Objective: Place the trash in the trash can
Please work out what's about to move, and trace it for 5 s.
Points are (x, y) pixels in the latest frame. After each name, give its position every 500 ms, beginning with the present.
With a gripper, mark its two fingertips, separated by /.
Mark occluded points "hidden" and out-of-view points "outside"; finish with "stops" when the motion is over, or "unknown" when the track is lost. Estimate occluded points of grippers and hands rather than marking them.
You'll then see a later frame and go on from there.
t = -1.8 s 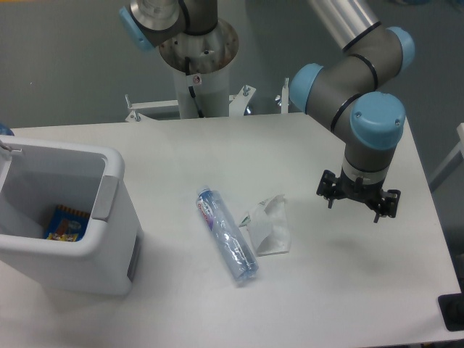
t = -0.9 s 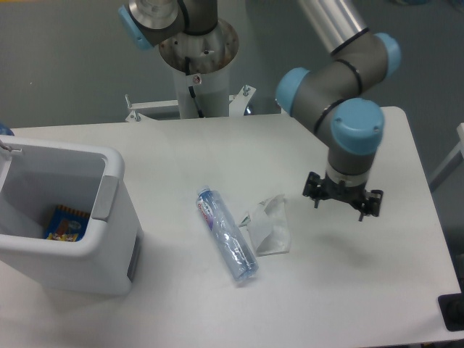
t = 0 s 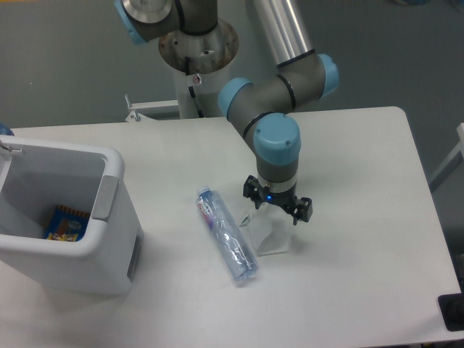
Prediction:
crumpled white plastic wrapper: (268, 227) (268, 227) (271, 230) (282, 238) (292, 248) (295, 259) (275, 255) (225, 234) (150, 221) (76, 208) (67, 213)
gripper: (293, 220)/(258, 206) (287, 224)/(253, 209) (272, 225)/(262, 221) (271, 226)/(271, 226) (285, 227)/(285, 227) (287, 248)/(287, 248) (263, 243)/(263, 243) (213, 216)/(213, 216) (123, 186)/(123, 186) (59, 180)/(48, 176) (68, 185)/(27, 167)

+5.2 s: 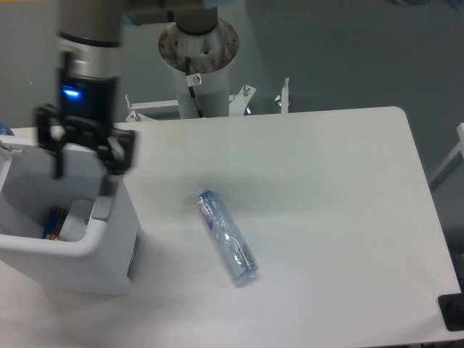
gripper: (88, 190)/(44, 174) (276, 216)/(231, 215) (300, 244)/(258, 244) (291, 257)/(254, 259) (267, 258)/(231, 261) (265, 262)/(230, 268) (263, 264)/(230, 271) (258, 264)/(232, 270) (256, 263)/(234, 268) (256, 263)/(235, 268) (271, 264)/(249, 268)

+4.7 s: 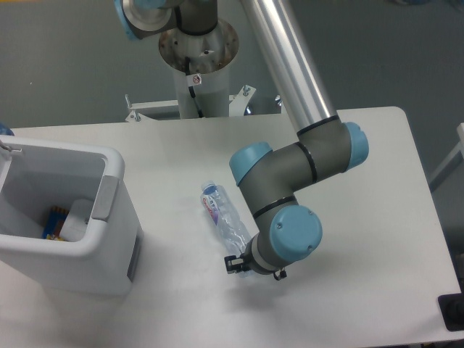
clear plastic bottle: (232, 231) (236, 231) (241, 231) (215, 217) (188, 204) (152, 200) (109, 201) (65, 203) (44, 205) stops
gripper: (258, 263)/(237, 268) (275, 269)/(252, 274) (280, 261)/(253, 264) (266, 252)/(232, 250) (248, 232)/(205, 224) (151, 203)/(104, 190) (68, 214)/(26, 197) (67, 227)/(20, 205) (97, 237)/(45, 215) (268, 240)/(218, 235) (347, 236)/(303, 235)

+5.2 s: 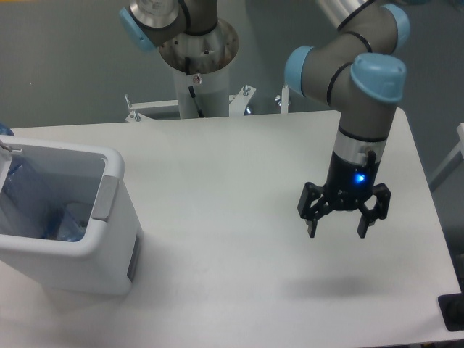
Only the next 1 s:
gripper: (359, 237)/(313, 236) (356, 232)/(312, 234) (357, 222)/(314, 219)

